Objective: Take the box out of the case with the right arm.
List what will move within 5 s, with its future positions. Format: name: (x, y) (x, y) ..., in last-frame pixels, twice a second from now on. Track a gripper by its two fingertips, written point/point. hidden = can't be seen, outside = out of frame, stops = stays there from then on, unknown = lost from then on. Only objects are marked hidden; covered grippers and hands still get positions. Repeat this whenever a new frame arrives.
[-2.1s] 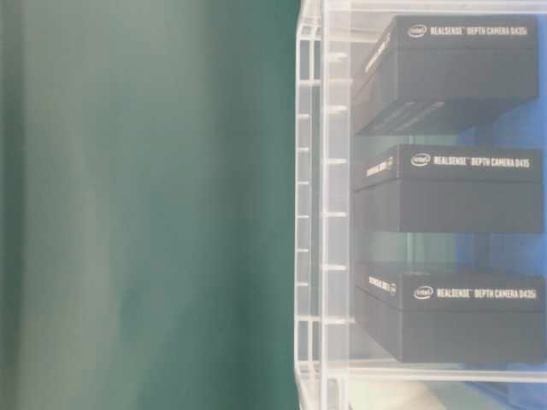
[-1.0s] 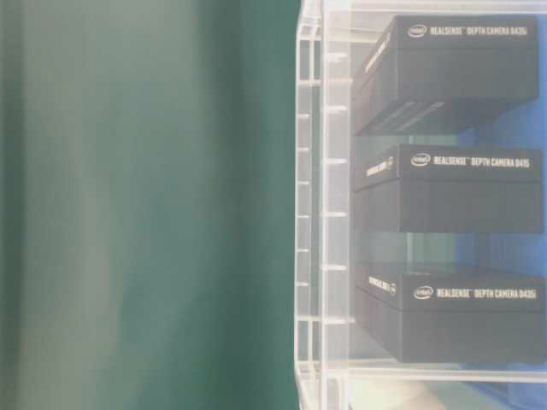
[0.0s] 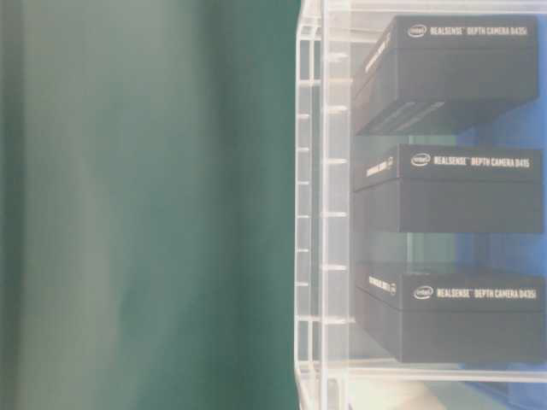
robot's right gripper: outside outside outside outside outside outside outside outside (213, 26)/outside (222, 201)/(234, 103) (228, 249)/(242, 150)

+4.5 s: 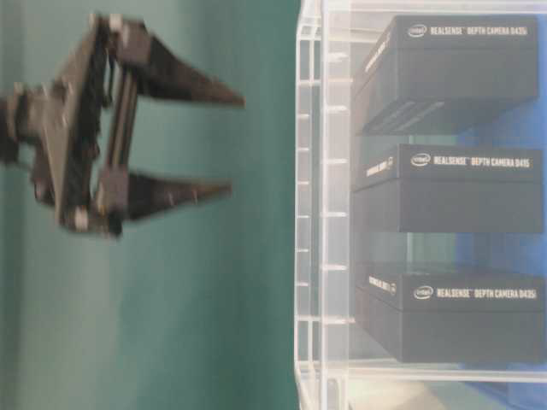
robot's right gripper: (221, 199)/(234, 101) (228, 249)/(242, 150) (228, 249)/(242, 150) (228, 249)/(242, 150) (228, 249)/(241, 150) (228, 249)/(242, 150) (245, 247)/(255, 148) (312, 245)/(321, 147) (372, 250)/(376, 152) (409, 247)/(411, 148) (411, 247)/(415, 157)

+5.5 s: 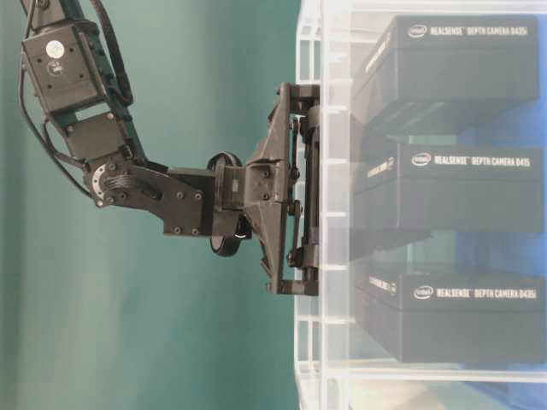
black RealSense D415 box: (450, 188) (391, 184) (266, 175) (174, 176) (174, 171) (175, 170) (175, 170) (176, 169) (176, 167) (170, 158) (135, 147)
robot's right gripper: (413, 234)/(415, 163) (372, 227)/(374, 155) (228, 219)/(233, 147) (151, 217)/(159, 144) (150, 214)/(157, 142) (151, 214)/(158, 141) (151, 214)/(158, 141) (151, 214)/(158, 142) (151, 215)/(158, 142) (149, 208)/(154, 132) (120, 212)/(127, 112)

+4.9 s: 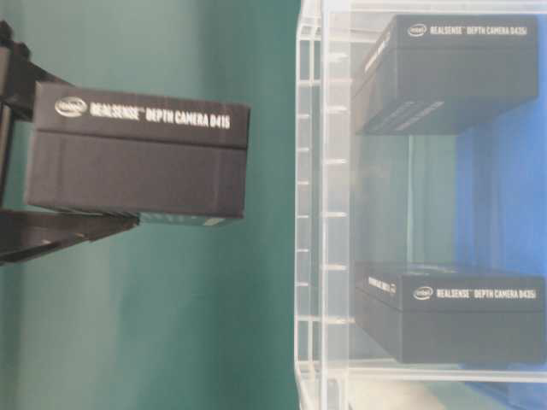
black RealSense D415 box: (138, 154) (122, 117) (169, 96) (305, 97) (468, 105) (502, 115) (519, 135) stops
robot's right gripper: (126, 216)/(133, 122) (83, 190)/(92, 60) (76, 190)/(86, 57) (215, 205)/(217, 69) (469, 196)/(474, 57) outside outside (465, 228)/(475, 39) (268, 215)/(274, 35) (282, 154)/outside outside

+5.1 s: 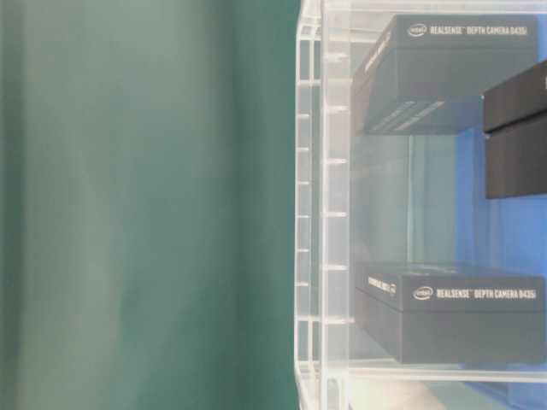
robot's right gripper: outside outside outside outside outside outside (240, 75)/outside (253, 271)/(268, 176) (268, 357)/(287, 259) (265, 365)/(288, 261) (263, 368)/(287, 264)

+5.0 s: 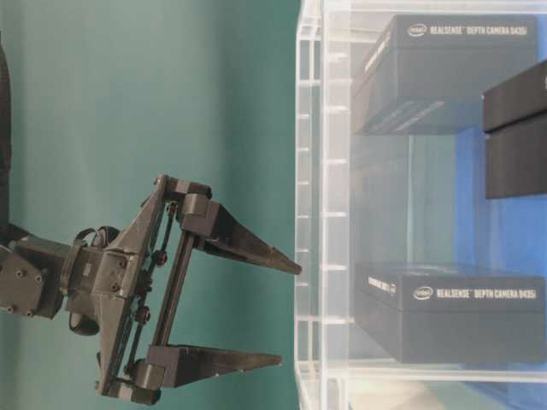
robot's right gripper: (263, 368)/(287, 264) (264, 368)/(288, 264) (264, 368)/(287, 264) (264, 368)/(288, 264) (263, 367)/(287, 263) (291, 362)/(310, 258) (355, 354)/(369, 253) (387, 354)/(402, 255) (401, 355)/(417, 256) (406, 354)/(423, 258) (411, 343)/(423, 270)

